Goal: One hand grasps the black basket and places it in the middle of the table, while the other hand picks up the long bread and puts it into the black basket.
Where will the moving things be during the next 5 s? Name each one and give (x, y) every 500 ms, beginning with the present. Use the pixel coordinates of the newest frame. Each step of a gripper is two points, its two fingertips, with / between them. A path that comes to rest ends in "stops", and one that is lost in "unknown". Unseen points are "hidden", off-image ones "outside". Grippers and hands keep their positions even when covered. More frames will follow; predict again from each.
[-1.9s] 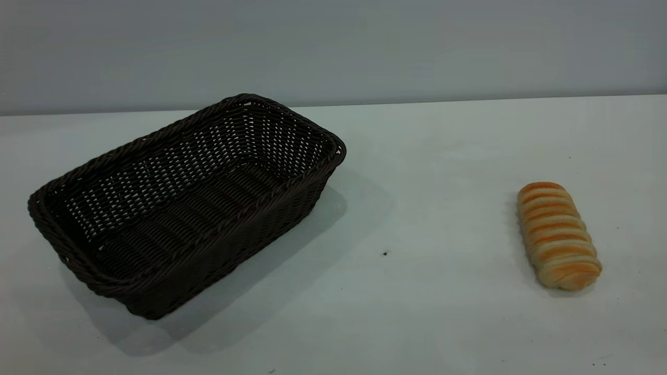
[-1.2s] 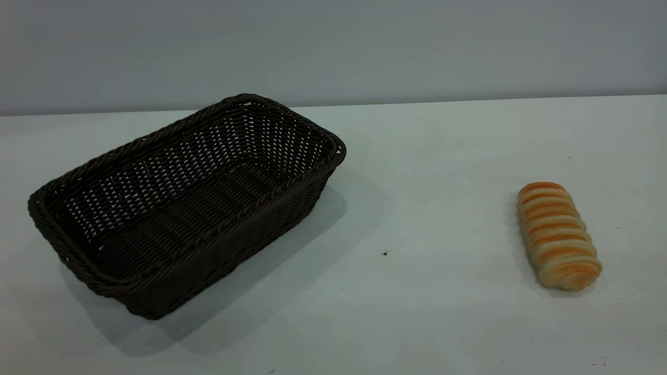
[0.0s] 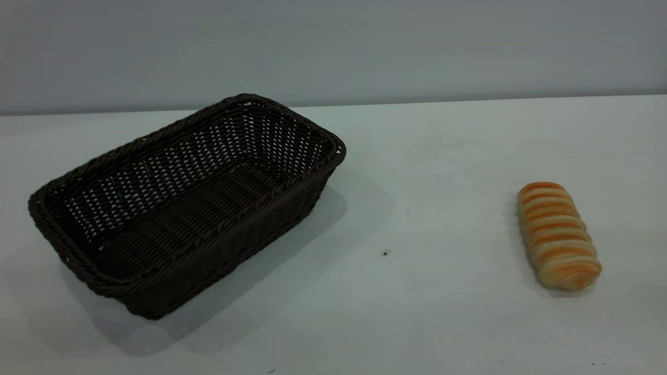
black wicker basket: (188, 204) (188, 204) (188, 204) (188, 204) (188, 204) (203, 190) (237, 160) (249, 180) (260, 200) (264, 206) (264, 206)
left gripper: outside outside outside outside outside (90, 240)/(108, 229) (96, 180)/(110, 174) (97, 186)/(123, 178) (98, 191)/(137, 183) (34, 103)/(82, 99) (0, 49)/(30, 45)
right gripper: outside outside outside outside outside outside outside outside outside (604, 135)/(598, 113) (565, 194)/(562, 174)

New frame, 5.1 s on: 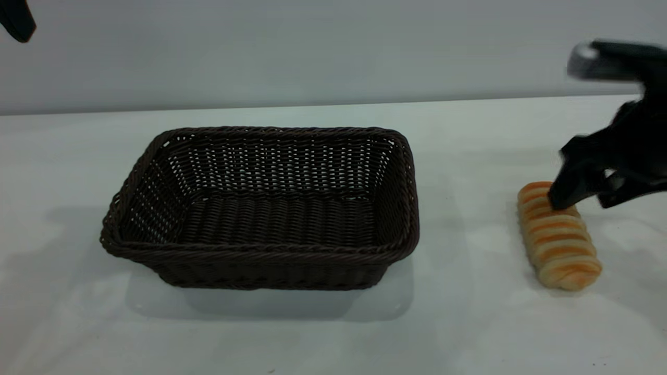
long striped bread: (558, 236) (557, 230) (452, 115) (331, 172) (332, 218) stops
right gripper: (555, 208)/(552, 190) (546, 235)/(532, 200) (447, 117)/(448, 73) (402, 105)/(380, 78) (494, 69)/(459, 69) outside outside outside outside outside outside

